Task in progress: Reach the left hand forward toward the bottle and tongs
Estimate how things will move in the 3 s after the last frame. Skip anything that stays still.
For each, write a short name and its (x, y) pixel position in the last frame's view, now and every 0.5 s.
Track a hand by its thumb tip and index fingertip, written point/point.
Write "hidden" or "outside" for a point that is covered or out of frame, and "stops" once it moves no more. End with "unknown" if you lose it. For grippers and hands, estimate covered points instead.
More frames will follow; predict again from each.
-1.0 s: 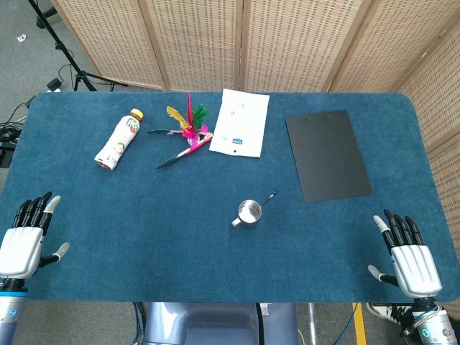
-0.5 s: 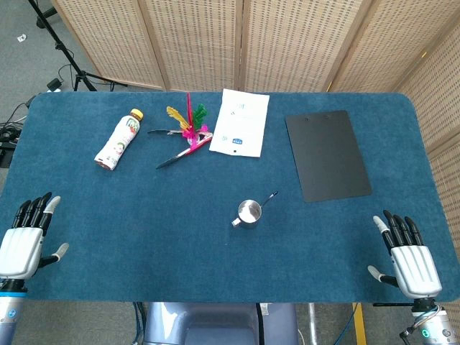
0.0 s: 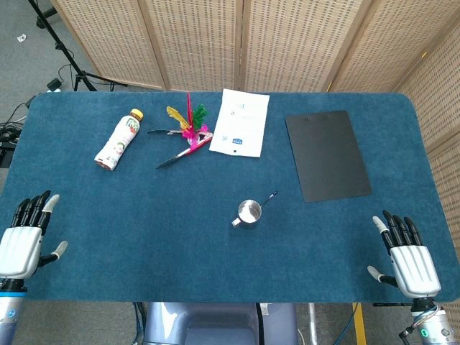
left robot hand: (66, 242)/(57, 196) (79, 211)/(77, 168) (99, 185)/(105, 146) (120, 168)/(129, 134) (143, 158)/(153, 126) (157, 153)/(167, 122) (167, 151)/(176, 121)

